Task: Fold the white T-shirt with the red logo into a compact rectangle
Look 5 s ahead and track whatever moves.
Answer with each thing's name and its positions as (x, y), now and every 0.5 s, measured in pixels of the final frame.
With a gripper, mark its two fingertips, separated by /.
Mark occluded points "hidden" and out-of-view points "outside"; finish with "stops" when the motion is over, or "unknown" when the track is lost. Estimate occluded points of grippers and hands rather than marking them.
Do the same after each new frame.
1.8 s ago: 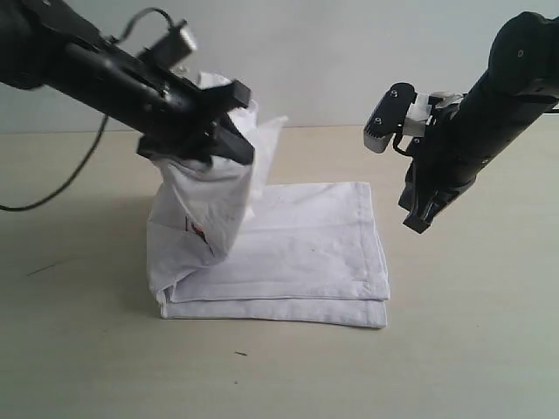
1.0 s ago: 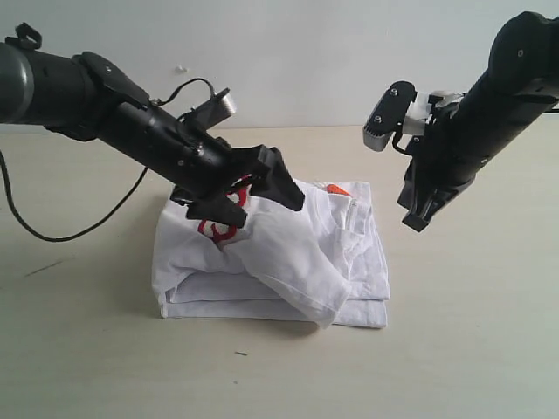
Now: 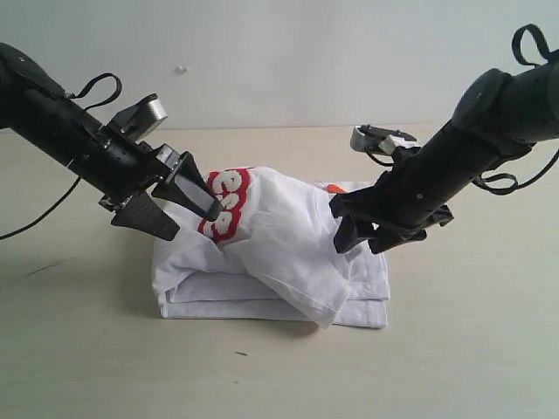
robot's left gripper: (178, 237)/(221, 218) (194, 237)/(235, 219) (189, 282)/(230, 271) (182, 288)/(224, 279) (175, 233)/(212, 214) (200, 233)/(235, 213) (188, 252)/(230, 225) (196, 245)/(232, 219) (209, 247)/(211, 246) (226, 258)/(227, 256) (192, 267)/(192, 267)
robot's right gripper: (335, 248)/(370, 249) (329, 255)/(351, 257) (355, 183)/(358, 183) (382, 207)/(387, 206) (349, 200)/(381, 187) (299, 218)/(300, 218) (296, 226)/(317, 214) (296, 227)/(317, 215) (296, 229)/(317, 218) (296, 231)/(317, 219) (297, 235)/(318, 224)

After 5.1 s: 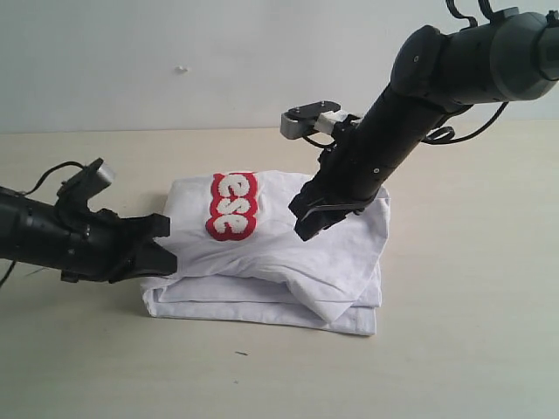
robot's left gripper: (178, 268)/(178, 267) (177, 213)/(177, 213) (217, 260)/(218, 261) (180, 273)/(180, 274) (163, 256)/(192, 297) (189, 258)/(198, 294) (202, 280)/(203, 291) (195, 237)/(199, 295) (207, 237)/(210, 281) (207, 264)/(207, 282) (201, 268)/(201, 272)
robot's right gripper: (297, 236)/(318, 225) (282, 245)/(303, 231) (301, 253)/(320, 236) (299, 249)/(323, 230) (294, 250)/(328, 221) (293, 250)/(327, 221) (291, 251)/(326, 223) (292, 255)/(327, 227) stops

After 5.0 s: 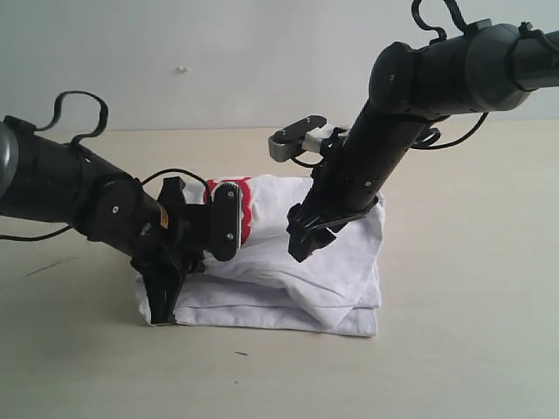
white T-shirt with red logo: (264, 255) (255, 287) (265, 309) (265, 307) (269, 308) (253, 292) (229, 257) (241, 258) stops
robot's left gripper: (201, 268)/(201, 272) (182, 310)/(180, 315) (237, 335)/(231, 380) (198, 289)/(211, 335) (228, 359)/(230, 359) (154, 339)/(156, 340) (158, 278)/(159, 279) (175, 293)/(177, 294) (183, 212)/(185, 213) (146, 168)/(148, 169) (82, 173)/(84, 173)
robot's right gripper: (293, 258)/(327, 230) (292, 256)/(327, 228) (289, 244)/(324, 217) (303, 240)/(325, 221) (320, 199)/(320, 198) (321, 189)/(322, 189) (321, 186)/(321, 186) (321, 185)/(321, 185) (348, 144)/(348, 143) (392, 110)/(393, 110) (468, 93)/(469, 93)

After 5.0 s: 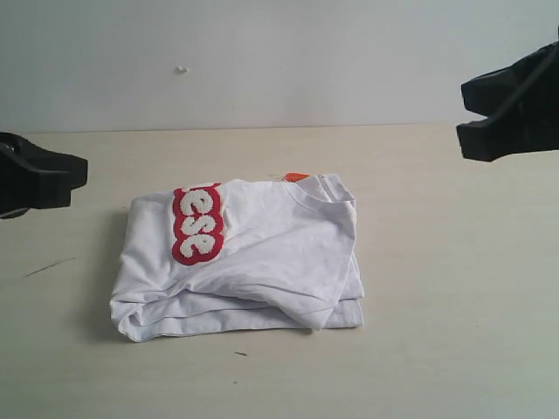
robot's left gripper: (82, 173)/(84, 173) (77, 166)/(80, 166) outside outside outside outside outside stops
robot's right gripper: (468, 93)/(469, 93) (491, 71)/(491, 71) stops

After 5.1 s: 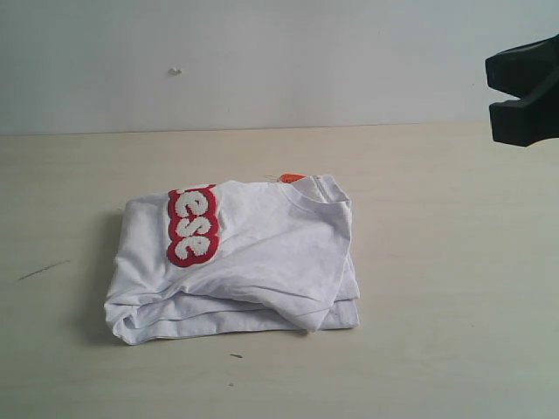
robot's right gripper: (490, 72)/(491, 72) (491, 73)/(491, 73) outside outside outside outside outside outside stops

